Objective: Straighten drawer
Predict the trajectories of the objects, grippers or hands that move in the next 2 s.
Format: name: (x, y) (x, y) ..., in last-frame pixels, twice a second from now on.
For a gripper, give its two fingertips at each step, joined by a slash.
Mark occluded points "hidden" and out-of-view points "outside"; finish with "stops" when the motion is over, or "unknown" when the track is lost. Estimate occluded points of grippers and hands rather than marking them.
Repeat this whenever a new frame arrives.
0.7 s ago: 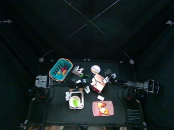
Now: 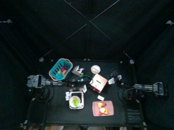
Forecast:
left gripper: (90, 88)/(89, 85) (89, 84)/(88, 81) (90, 81)/(89, 79) (92, 80)/(91, 78) (94, 79)/(92, 77)

